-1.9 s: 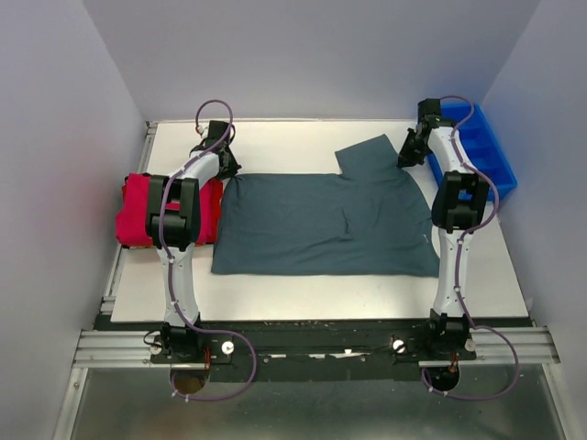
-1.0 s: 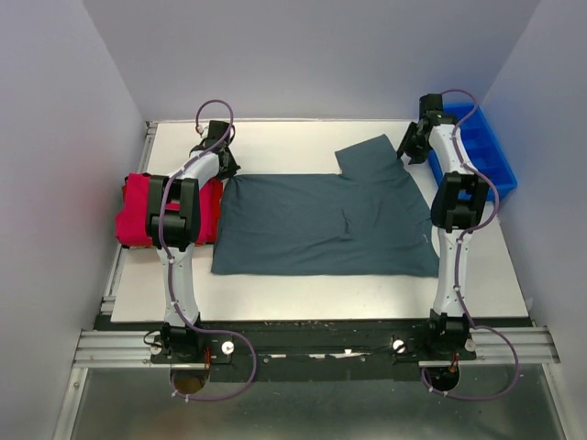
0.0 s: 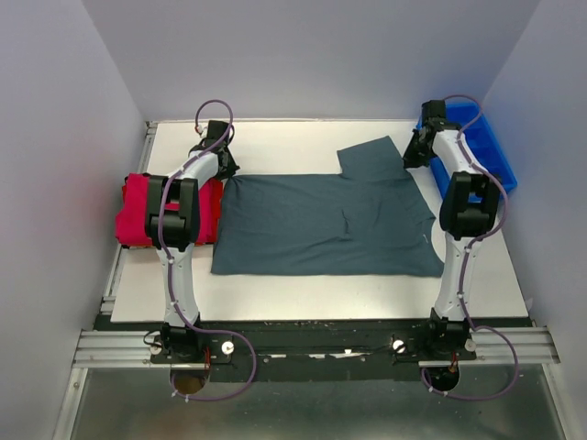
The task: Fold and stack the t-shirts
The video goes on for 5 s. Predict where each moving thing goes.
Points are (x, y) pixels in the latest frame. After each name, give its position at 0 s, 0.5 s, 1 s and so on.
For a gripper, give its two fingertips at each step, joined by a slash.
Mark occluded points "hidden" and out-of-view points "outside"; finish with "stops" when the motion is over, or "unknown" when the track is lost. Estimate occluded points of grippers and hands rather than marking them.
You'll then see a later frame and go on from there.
robot's left gripper: (228, 175)/(228, 175) (226, 170)/(226, 170) (226, 173)/(226, 173) (225, 175)/(225, 175) (220, 173)/(226, 171) (226, 173)/(227, 173) (225, 176)/(225, 176) (223, 170)/(223, 170) (220, 174)/(220, 174) (220, 172)/(220, 172) (213, 180)/(213, 180)
robot's right gripper: (406, 167)/(406, 167) (406, 164)/(406, 164) (398, 162)/(412, 168) (403, 172)/(403, 172) (401, 172)/(401, 172) (401, 172)/(401, 172) (404, 167)/(404, 167) (406, 167)/(406, 167) (413, 169)/(413, 169) (422, 174)/(422, 174) (424, 184)/(424, 184)

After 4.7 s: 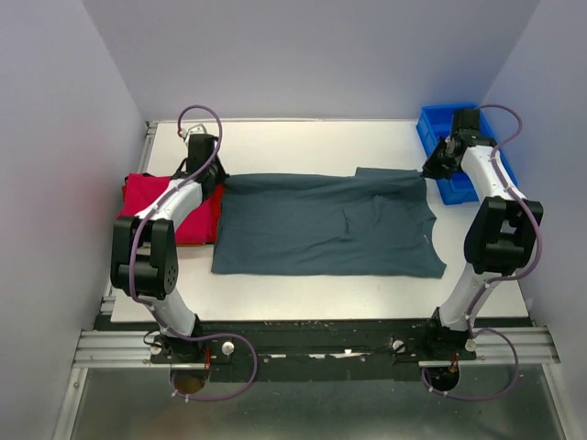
dark teal t-shirt: (328, 225) (327, 227) (327, 228) (327, 228) (327, 228) (327, 228) (327, 228) (327, 230) (329, 234) stops
robot's left gripper: (219, 174)/(219, 174) (212, 188)/(212, 188) (223, 174)/(231, 171) (228, 176)/(241, 171) (237, 174)/(237, 174) (232, 181)/(232, 181) (223, 176)/(223, 176) (218, 180)/(218, 180) (218, 194)/(218, 194) (222, 219)/(222, 219) (218, 209)/(233, 200)
robot's right gripper: (423, 175)/(423, 175) (425, 192)/(425, 192) (424, 188)/(424, 188) (422, 190)/(422, 190) (422, 188)/(422, 188) (421, 188)/(421, 188) (423, 184)/(423, 184) (427, 187)/(427, 187) (426, 208)/(426, 208) (420, 225)/(425, 230) (410, 195)/(425, 205)

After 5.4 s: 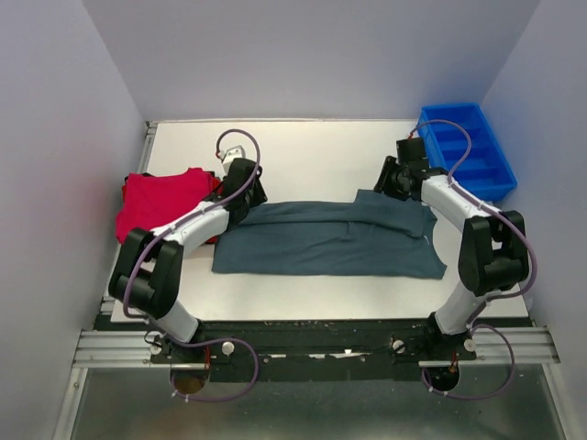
robot's left gripper: (250, 196)/(261, 192) (241, 211)/(248, 207) (242, 210)/(249, 207) (249, 206)/(258, 203) (287, 208)/(295, 208) (338, 221)/(350, 227) (368, 222)/(381, 226) (375, 224)/(388, 227) (380, 230)/(380, 230) (387, 242)/(387, 242) (374, 272)/(374, 272)
robot's right gripper: (377, 189)/(389, 194) (361, 184)/(374, 187) (361, 192)/(361, 192) (371, 199)/(371, 199) (366, 256)/(374, 258) (393, 225)/(407, 231) (414, 209)/(427, 217) (418, 208)/(431, 216) (419, 208)/(431, 215) (418, 213)/(430, 220) (408, 222)/(418, 229)

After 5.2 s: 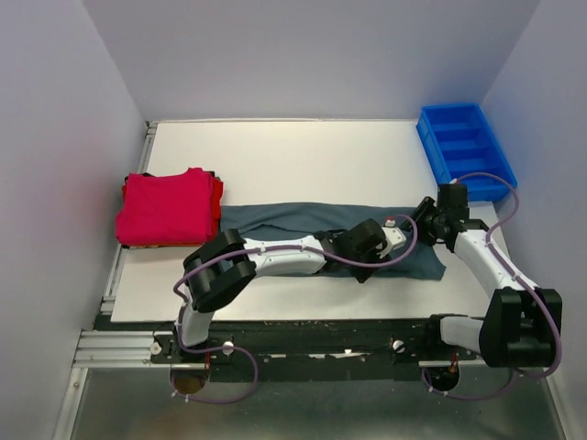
dark teal t-shirt: (328, 240) (328, 240) (329, 241) (329, 242) (330, 243) (330, 243) (330, 243) (331, 237) (333, 238) (332, 248) (330, 254)
robot's left gripper: (365, 264)/(372, 275) (349, 238)/(358, 245) (360, 247)/(368, 253) (356, 259)/(360, 262) (351, 277)/(355, 282) (303, 220)/(311, 222) (246, 213)/(251, 211) (249, 217)/(250, 217) (265, 246)/(266, 245) (268, 285)/(272, 284) (259, 233)/(274, 230)
robot's right gripper: (403, 226)/(412, 233) (393, 248)/(397, 252) (395, 267)/(396, 268) (401, 286)/(402, 286) (397, 266)/(409, 276) (409, 237)/(409, 237) (409, 237)/(409, 237) (405, 225)/(405, 225) (375, 193)/(375, 193) (362, 187)/(362, 187) (381, 201)/(381, 201)

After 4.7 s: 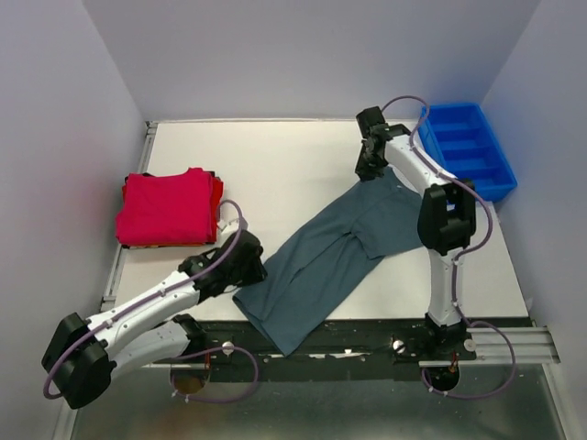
dark teal t-shirt: (330, 254) (330, 254) (330, 254) (330, 253) (323, 243) (305, 232) (298, 223) (304, 209) (306, 207) stops
robot's left gripper: (256, 276)/(266, 273) (277, 218)/(297, 216) (334, 189)/(348, 189) (347, 194)/(351, 194) (327, 177)/(327, 177) (271, 168)/(271, 168) (271, 168)/(271, 168) (276, 154)/(276, 154) (266, 170)/(282, 158) (268, 229)/(286, 223) (282, 276)/(294, 274)
robot's right gripper: (363, 180)/(363, 180) (389, 225)/(389, 225) (402, 224)/(402, 224) (401, 227)/(401, 227) (387, 232)/(387, 232) (343, 245)/(353, 248) (328, 237)/(331, 238) (340, 216)/(340, 216) (345, 226)/(358, 230) (330, 266)/(342, 265) (325, 272)/(335, 272)

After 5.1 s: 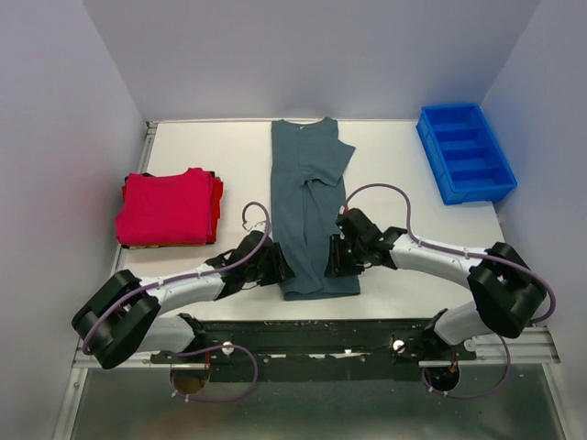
dark teal t-shirt: (310, 206) (306, 218) (306, 218) (305, 220) (305, 222) (305, 222) (305, 222) (305, 222) (305, 222) (305, 215) (305, 193)
robot's left gripper: (284, 278)/(294, 276) (276, 293)/(289, 293) (285, 286)/(285, 286) (276, 310)/(276, 310) (264, 303)/(270, 303) (261, 317)/(270, 316) (264, 317)/(273, 315) (266, 315)/(274, 314) (270, 312)/(270, 312) (271, 291)/(271, 291) (265, 223)/(265, 223)
robot's right gripper: (326, 273)/(335, 273) (329, 275)/(337, 275) (332, 275)/(333, 275) (332, 275)/(333, 275) (330, 273)/(343, 274) (345, 298)/(354, 299) (359, 312)/(359, 312) (354, 310)/(362, 311) (352, 310)/(352, 310) (350, 290)/(350, 290) (349, 216)/(349, 216)

